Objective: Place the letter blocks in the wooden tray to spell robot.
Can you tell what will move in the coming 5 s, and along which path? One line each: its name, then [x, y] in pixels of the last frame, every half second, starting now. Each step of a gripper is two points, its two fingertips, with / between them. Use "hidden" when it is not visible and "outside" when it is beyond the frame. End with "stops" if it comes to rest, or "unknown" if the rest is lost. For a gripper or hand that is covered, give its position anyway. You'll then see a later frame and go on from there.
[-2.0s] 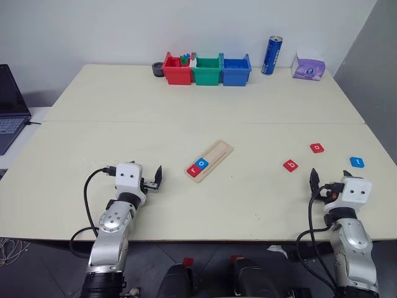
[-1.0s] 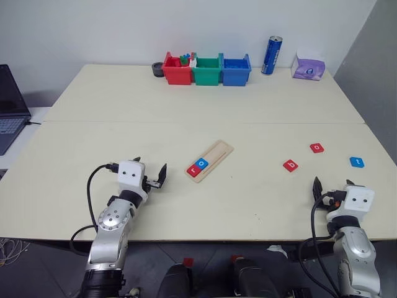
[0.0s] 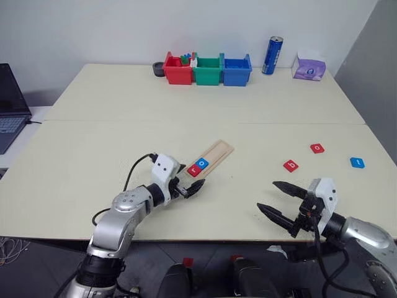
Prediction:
wooden tray: [210, 161] [210, 161] [210, 161] [210, 161] [210, 161] [221, 179] [243, 191] [252, 193] stops
red letter r block: [194, 170] [194, 170] [194, 170] [195, 170] [195, 171] [200, 184] [219, 190] [228, 189] stops
blue letter o block: [202, 163] [202, 163] [202, 163] [203, 163] [203, 163] [211, 181] [231, 189] [240, 190] stops
left gripper: [186, 165]/[205, 179] [188, 160]/[207, 171] [193, 161]/[211, 175] [195, 162]/[213, 175] [194, 163]/[210, 173] [203, 174]/[211, 195] [224, 180]/[228, 204] [233, 180]/[236, 203] [235, 176]/[239, 202] [227, 163]/[231, 188] [203, 172]/[210, 199]
right gripper: [257, 204]/[272, 183] [256, 200]/[271, 179] [255, 201]/[270, 179] [254, 206]/[269, 182] [254, 206]/[267, 181] [271, 221]/[284, 196] [278, 229]/[292, 205] [282, 227]/[297, 204] [282, 224]/[298, 201] [288, 210]/[306, 191] [286, 168]/[308, 157]

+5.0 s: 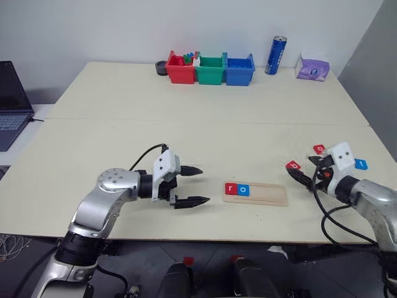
red letter b block: [290, 165] [290, 165] [297, 174] [304, 185] [309, 194] [309, 194] [310, 194] [299, 193] [279, 190] [261, 188] [258, 189]
left gripper: [203, 172]/[210, 199] [202, 177]/[207, 205] [204, 175]/[209, 204] [204, 177]/[208, 206] [205, 179]/[208, 209] [209, 179]/[212, 210] [213, 180]/[216, 211] [211, 180]/[215, 211] [207, 180]/[211, 210] [203, 179]/[208, 208] [202, 179]/[207, 208]
right gripper: [286, 168]/[308, 157] [281, 170]/[296, 163] [288, 178]/[300, 171] [294, 188]/[307, 181] [296, 192]/[315, 185] [301, 199]/[314, 184] [307, 205]/[313, 182] [297, 204]/[301, 182] [279, 199]/[282, 182] [262, 195]/[263, 181] [259, 196]/[261, 183]

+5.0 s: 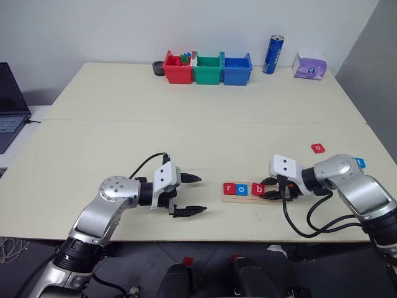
red letter b block: [258, 189] [256, 191] [255, 191] [254, 191] [252, 191] stops
red letter o block: [317, 148] [317, 148] [317, 148] [317, 148] [317, 148] [317, 148] [317, 148] [317, 148] [317, 148] [313, 167] [308, 186]
left gripper: [202, 179]/[207, 208] [202, 180]/[207, 209] [202, 181]/[207, 209] [202, 182]/[207, 210] [202, 183]/[207, 210] [201, 181]/[207, 210] [203, 180]/[210, 208] [208, 178]/[215, 206] stops
right gripper: [259, 196]/[261, 183] [257, 198]/[258, 181] [257, 198]/[258, 180] [257, 194]/[258, 184] [257, 190]/[258, 188] [257, 185]/[257, 183] [290, 147]/[305, 137] [310, 137]/[329, 129] [308, 147]/[323, 143] [304, 168]/[319, 163] [300, 186]/[314, 183]

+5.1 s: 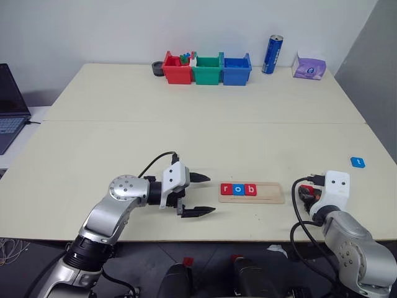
red letter o block: [306, 190] [305, 192] [305, 192] [305, 192] [294, 189] [276, 188] [265, 190] [264, 190] [264, 190] [264, 190] [260, 190]
right gripper: [299, 189]/[313, 187] [298, 166]/[323, 165] [298, 174]/[320, 165] [296, 203]/[305, 183] [287, 197]/[291, 181] [271, 195]/[272, 181] [263, 197]/[264, 183] [269, 198]/[269, 185] [273, 193]/[274, 186] [273, 187]/[274, 184] [265, 189]/[265, 186]

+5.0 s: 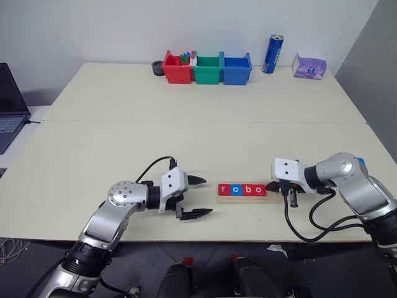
blue letter t block: [357, 162] hidden [356, 162] [355, 162] [354, 161] [329, 175] [303, 190] [299, 193] stops
left gripper: [207, 181]/[213, 210] [208, 180]/[215, 210] [207, 180]/[213, 210] [204, 180]/[210, 209] [200, 180]/[207, 209] [198, 180]/[204, 209] [198, 179]/[203, 208] [202, 179]/[208, 207] [205, 179]/[211, 208] [205, 182]/[211, 211] [205, 184]/[211, 214]
right gripper: [265, 189]/[265, 186] [295, 153]/[297, 147] [323, 146]/[334, 139] [334, 154]/[347, 149] [346, 162]/[361, 158] [322, 177]/[336, 172] [296, 192]/[310, 185] [291, 192]/[309, 182] [298, 190]/[317, 172] [295, 195]/[306, 180] [292, 201]/[295, 188]

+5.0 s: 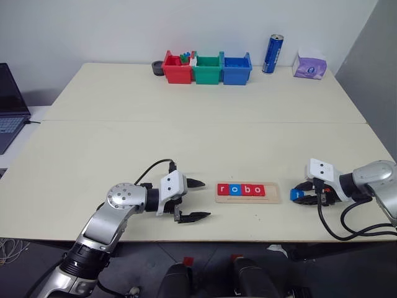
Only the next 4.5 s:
blue letter t block: [297, 195] [276, 191] [271, 191] [272, 191] [272, 191] [271, 191] stops
left gripper: [205, 184]/[211, 214] [205, 184]/[210, 213] [204, 184]/[210, 213] [203, 184]/[209, 214] [203, 185]/[209, 213] [203, 184]/[210, 212] [203, 183]/[210, 212] [194, 176]/[203, 202] [183, 167]/[195, 191] [178, 161]/[192, 184]
right gripper: [292, 201]/[295, 188] [273, 197]/[274, 183] [267, 197]/[268, 183] [275, 193]/[275, 174] [280, 193]/[280, 176] [279, 197]/[279, 195] [272, 196]/[274, 194] [279, 192]/[280, 190] [288, 188]/[289, 186] [295, 184]/[296, 183]

